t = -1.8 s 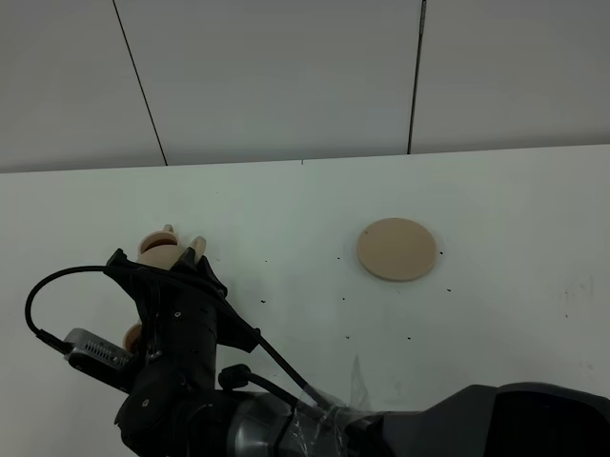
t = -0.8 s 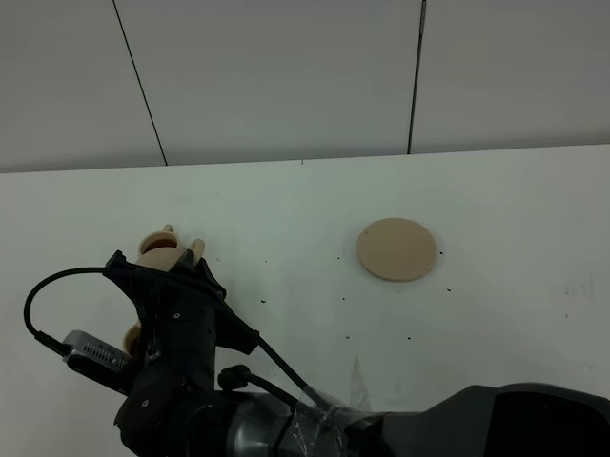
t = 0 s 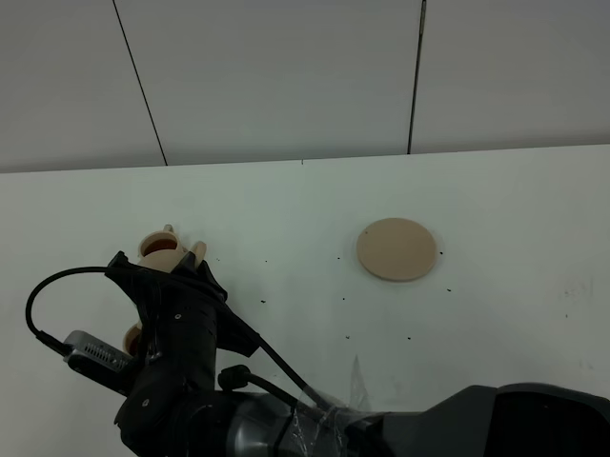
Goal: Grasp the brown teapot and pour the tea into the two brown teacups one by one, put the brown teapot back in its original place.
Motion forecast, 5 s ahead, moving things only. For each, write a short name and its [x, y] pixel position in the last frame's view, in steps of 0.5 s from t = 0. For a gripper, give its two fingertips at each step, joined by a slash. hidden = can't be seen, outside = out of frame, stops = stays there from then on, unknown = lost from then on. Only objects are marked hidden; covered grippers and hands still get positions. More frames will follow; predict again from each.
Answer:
brown teapot: [167, 283] [167, 283] [168, 283] [168, 282] [170, 282] [199, 277] [228, 272] [258, 266] [288, 258] [318, 250] [351, 230]
black robot gripper: [190, 253]/[204, 262] [190, 254]/[205, 262] [191, 254]/[205, 263] [193, 255]/[207, 264] [196, 255]/[210, 266] [227, 265]/[238, 267] [258, 275]/[266, 269] [288, 282]/[294, 270] [316, 280]/[325, 269] [344, 277]/[357, 267] [373, 261]/[387, 253]

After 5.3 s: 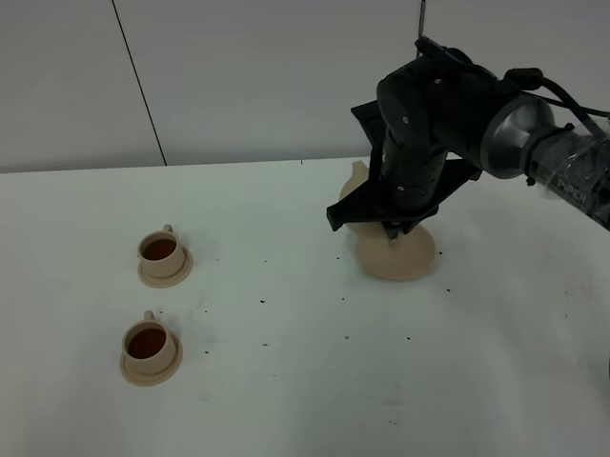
brown teapot: [375, 204] [381, 220] [385, 226] [388, 231] [386, 227] [385, 227] [389, 233] [392, 234] [397, 233] stops
black robot gripper: [392, 238]/[406, 232] [394, 252]/[407, 247] [398, 257]/[411, 252] [400, 261]/[414, 256] [398, 258]/[412, 253] [398, 258]/[412, 253] [401, 263]/[415, 258] [405, 263]/[419, 259] [409, 261]/[422, 258] [407, 268]/[423, 264] [393, 269]/[435, 258]

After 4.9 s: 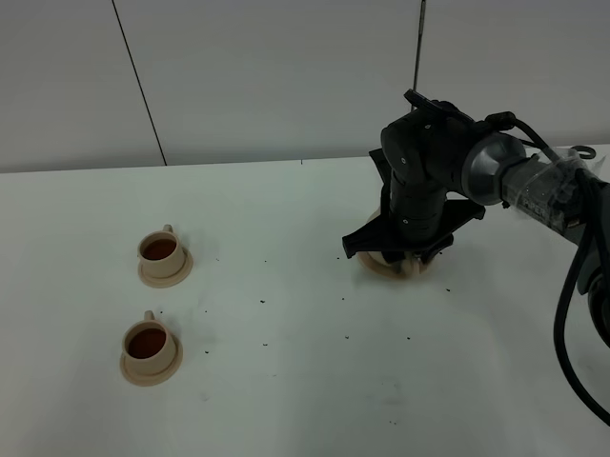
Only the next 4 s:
black robot gripper: [396, 271]/[428, 262] [392, 247]/[440, 234] outside outside outside outside outside outside outside

